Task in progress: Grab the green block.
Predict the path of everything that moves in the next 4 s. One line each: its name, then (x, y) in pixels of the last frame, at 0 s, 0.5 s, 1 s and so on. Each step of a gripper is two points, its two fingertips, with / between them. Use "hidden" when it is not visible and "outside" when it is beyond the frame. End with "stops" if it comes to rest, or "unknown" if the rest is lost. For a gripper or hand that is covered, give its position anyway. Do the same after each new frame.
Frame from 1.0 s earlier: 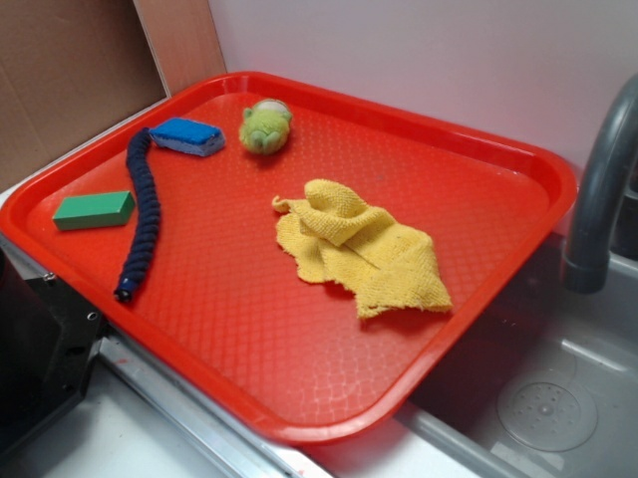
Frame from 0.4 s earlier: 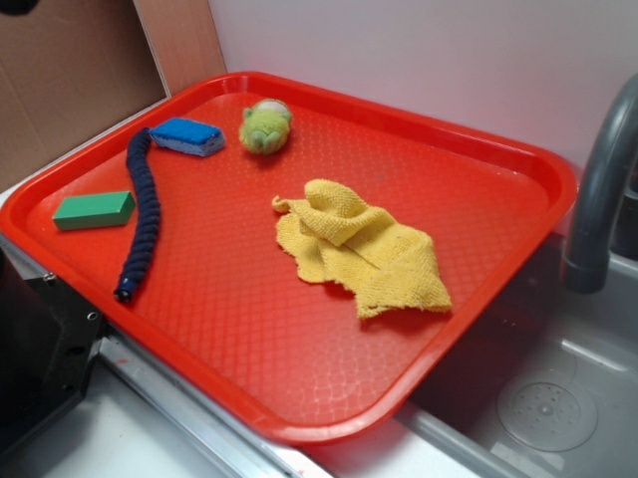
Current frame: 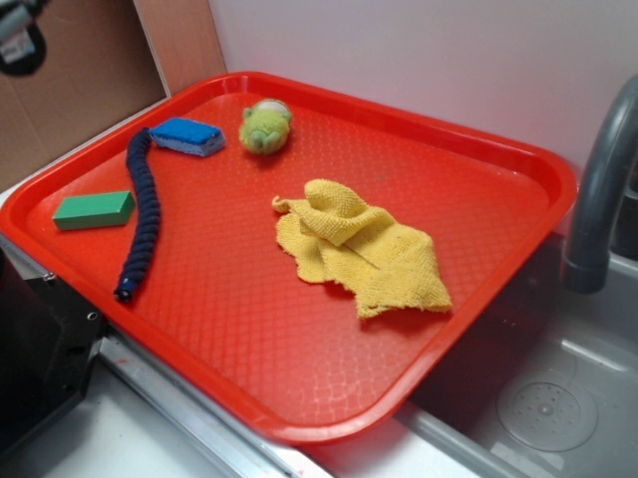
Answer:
green block: (94, 210) (94, 210) (94, 210) (94, 210) (96, 208) (97, 205) (96, 190) (101, 144) (131, 89)
robot's right gripper: outside/(36, 56) (61, 79)/(74, 124) (102, 131)/(106, 179) (117, 168)/(114, 218) (119, 187)/(110, 236) (131, 186)/(120, 223) (129, 192)/(122, 225) (130, 136)/(147, 163) (172, 68)/(209, 83)

